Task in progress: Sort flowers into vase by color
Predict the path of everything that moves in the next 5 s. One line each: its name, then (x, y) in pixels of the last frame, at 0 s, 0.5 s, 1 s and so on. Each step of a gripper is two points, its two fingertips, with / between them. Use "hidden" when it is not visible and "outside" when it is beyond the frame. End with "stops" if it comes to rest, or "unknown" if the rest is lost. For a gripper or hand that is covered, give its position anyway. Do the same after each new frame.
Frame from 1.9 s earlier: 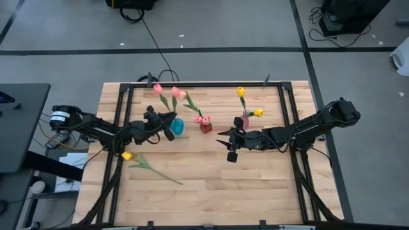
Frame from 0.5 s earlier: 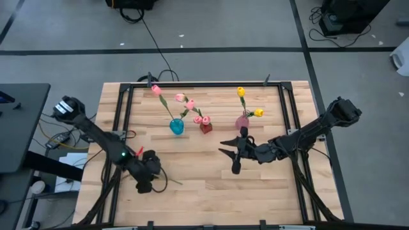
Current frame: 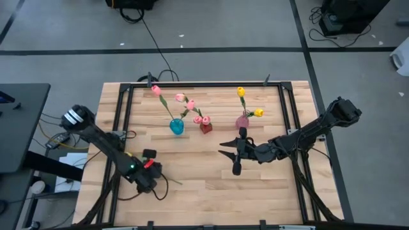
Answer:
yellow tulip: (144, 165) (151, 165) (185, 164) (185, 164) (183, 164) (182, 164) (199, 154) (215, 144) (231, 134) (264, 91) (264, 82)
robot's left gripper: (155, 168)/(155, 172) (166, 172)/(166, 173) (192, 165)/(192, 165) (197, 162)/(195, 167) (183, 152)/(183, 157) (176, 147)/(176, 154) (172, 146)/(172, 152) stops
robot's right gripper: (218, 151)/(220, 144) (220, 159)/(221, 153) (229, 165)/(230, 160) (216, 174)/(217, 168) (198, 172)/(199, 166) (193, 169)/(194, 164) (194, 166)/(194, 165) (211, 164)/(211, 163) (239, 145)/(239, 144) (265, 109)/(266, 109) (264, 97)/(264, 97)

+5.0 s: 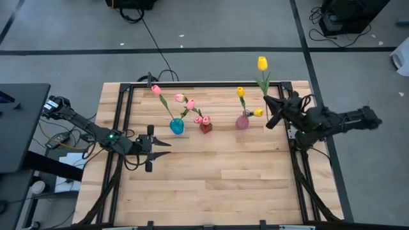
yellow tulip: (264, 82) (264, 75) (260, 71) (250, 76) (243, 88) (250, 99) (248, 103) stops
robot's left gripper: (171, 146)/(171, 152) (171, 143)/(171, 149) (171, 143)/(171, 149) (171, 143)/(171, 149) (171, 143)/(171, 149) (171, 143)/(171, 149) (171, 144)/(171, 150) (163, 140)/(163, 146) (157, 134)/(158, 140) (156, 140)/(156, 146) (156, 143)/(156, 149)
robot's right gripper: (264, 97)/(264, 97) (262, 89)/(262, 89) (255, 84)/(255, 83) (247, 87)/(247, 86) (243, 98)/(243, 97) (250, 106)/(250, 104) (248, 110)/(249, 105) (252, 112)/(254, 105) (259, 112)/(262, 105) stops

